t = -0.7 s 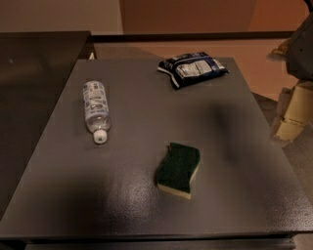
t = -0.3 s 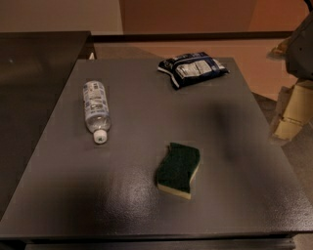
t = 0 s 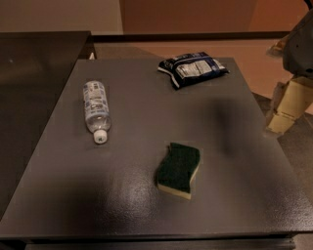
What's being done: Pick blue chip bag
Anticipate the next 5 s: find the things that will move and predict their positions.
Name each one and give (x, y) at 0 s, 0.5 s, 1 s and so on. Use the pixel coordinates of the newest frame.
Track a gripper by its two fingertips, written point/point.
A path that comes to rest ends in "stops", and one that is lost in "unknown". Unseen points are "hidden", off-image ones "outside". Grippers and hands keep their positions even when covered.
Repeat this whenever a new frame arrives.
robot gripper: (270, 133)/(278, 86) (253, 124)/(263, 82) (241, 117)/(253, 79) (233, 111)/(246, 78) (225, 103)/(238, 74) (218, 94)/(231, 70) (209, 86)/(223, 64) (203, 83)/(218, 62) (201, 83)/(216, 62) (200, 83)/(214, 63) (197, 84)/(211, 64)

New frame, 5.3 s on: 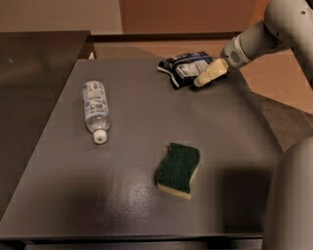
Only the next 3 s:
blue chip bag: (192, 69) (190, 69) (186, 67) (183, 69) (178, 64) (174, 50) (170, 33)
robot gripper: (197, 84)/(211, 64) (198, 82)/(209, 66) (199, 76)/(205, 68) (199, 73)/(205, 66) (198, 65)/(202, 59) (196, 51)/(201, 44) (196, 34)/(201, 26)

